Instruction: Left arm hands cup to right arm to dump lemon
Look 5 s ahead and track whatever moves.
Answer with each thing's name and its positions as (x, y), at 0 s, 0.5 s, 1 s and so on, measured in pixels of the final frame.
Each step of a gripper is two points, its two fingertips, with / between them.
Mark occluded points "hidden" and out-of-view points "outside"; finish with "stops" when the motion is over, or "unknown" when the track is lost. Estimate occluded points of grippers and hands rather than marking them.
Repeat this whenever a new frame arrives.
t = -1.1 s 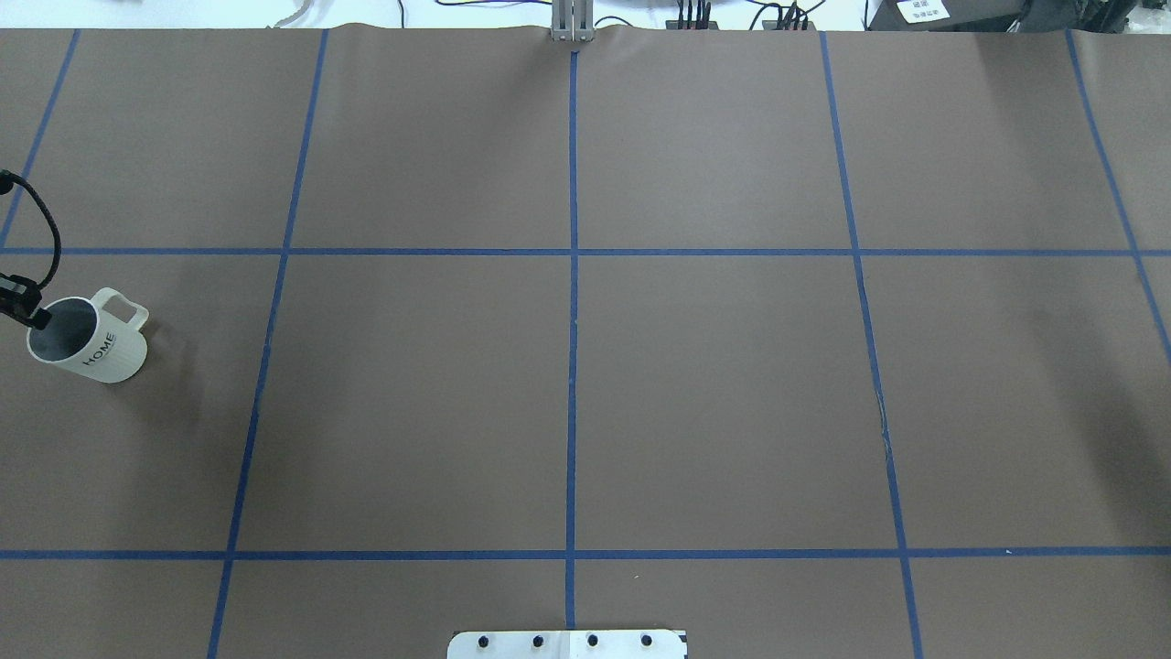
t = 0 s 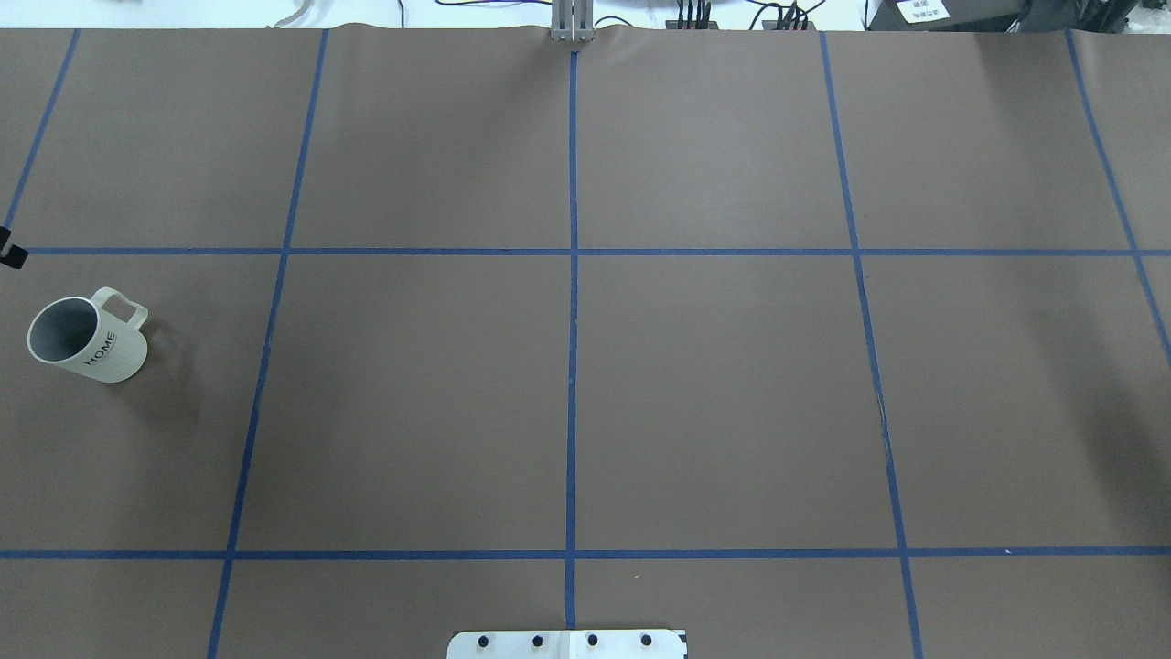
robot's left gripper: outside/(37, 273) outside outside outside outside outside outside stops

